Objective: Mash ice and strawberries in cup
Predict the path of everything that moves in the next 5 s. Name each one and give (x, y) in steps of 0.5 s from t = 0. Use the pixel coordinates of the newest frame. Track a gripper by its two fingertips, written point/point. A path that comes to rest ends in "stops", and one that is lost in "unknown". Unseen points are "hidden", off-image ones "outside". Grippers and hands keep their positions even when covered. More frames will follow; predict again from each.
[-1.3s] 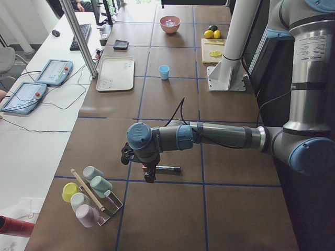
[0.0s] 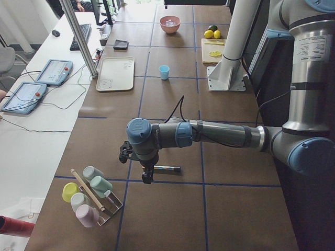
clear ice cube: (171, 24) (171, 24) (171, 24) (171, 24) (171, 24) (171, 24) (171, 25) (170, 33) (169, 41) (169, 49) hidden
robot's right gripper: (167, 11)/(166, 7) (166, 11)/(165, 7) (165, 14)/(165, 11) (168, 21)/(170, 17) (171, 27)/(173, 23) (171, 28)/(174, 24) (172, 28)/(173, 25) (172, 26)/(173, 25) (169, 29)/(169, 28) (168, 52)/(169, 52) (167, 66)/(168, 65)

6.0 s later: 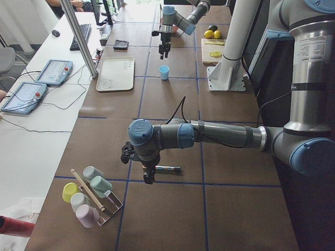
clear ice cube: hidden hidden hidden (172, 23) (172, 23) (171, 21) (171, 20) (170, 30) (170, 43) (170, 54) hidden
robot's right gripper: (162, 59)/(166, 57) (159, 29)/(163, 28) (169, 21)/(169, 18) (172, 23)/(171, 18) (172, 25)/(172, 20) (172, 25)/(172, 22) (172, 23)/(171, 22) (173, 21)/(173, 20) (169, 31)/(170, 31) (169, 56)/(170, 55) (165, 67)/(166, 67)

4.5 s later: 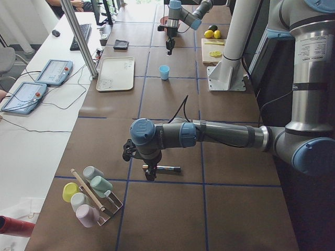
robot's right gripper: (169, 55)/(170, 54) (165, 67)/(166, 67) (165, 68)/(166, 67) (163, 65)/(167, 63) (160, 40)/(163, 38) (167, 23)/(167, 20) (168, 22)/(167, 18) (167, 24)/(167, 20) (168, 26)/(168, 22) stops

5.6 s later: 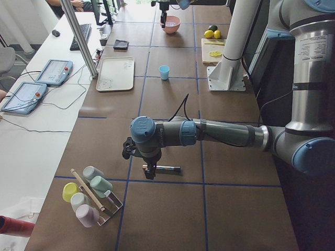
clear ice cube: (163, 28) (163, 42) (162, 56) (162, 64) hidden hidden hidden hidden hidden hidden hidden
robot's left gripper: (154, 176)/(158, 157) (154, 175)/(158, 157) (154, 176)/(158, 157) (154, 176)/(159, 158) (153, 175)/(158, 157) (150, 164)/(156, 147) (157, 145)/(160, 131) (162, 141)/(164, 129) (163, 143)/(165, 131) (164, 143)/(165, 133) (164, 139)/(164, 135)
robot's right gripper: (164, 29)/(164, 29) (162, 51)/(163, 50) (160, 63)/(161, 62) (162, 66)/(163, 65) (161, 65)/(165, 63) (155, 43)/(161, 41) (157, 23)/(161, 21) (160, 15)/(161, 12) stops

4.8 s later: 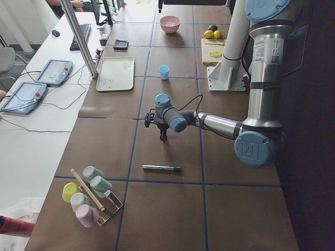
red strawberry: (164, 139) hidden hidden hidden hidden hidden hidden hidden (164, 71) stops
robot's left gripper: (164, 141)/(165, 134) (162, 133)/(162, 129) (160, 95)/(160, 91) (167, 70)/(166, 66) (166, 68)/(165, 64) (165, 69)/(164, 63) (160, 72)/(159, 64) (150, 99)/(151, 89) (146, 142)/(149, 132) (150, 163)/(152, 152) (153, 172)/(154, 160)

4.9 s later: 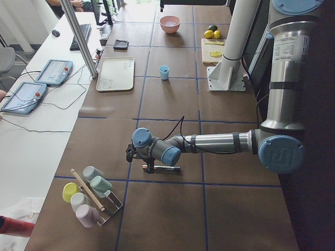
steel muddler with black tip: (162, 168) (162, 168) (162, 168) (162, 168) (162, 168) (161, 166) (160, 145) (161, 106) (162, 66) (164, 50) (167, 50)
robot's left gripper: (153, 171)/(154, 159) (154, 174)/(155, 161) (156, 175)/(157, 162) (158, 175)/(159, 163) (159, 175)/(160, 164) (160, 172)/(160, 167) (157, 152)/(157, 147) (155, 106)/(156, 102) (162, 64)/(164, 61) (161, 47)/(163, 44) (164, 50)/(167, 48)

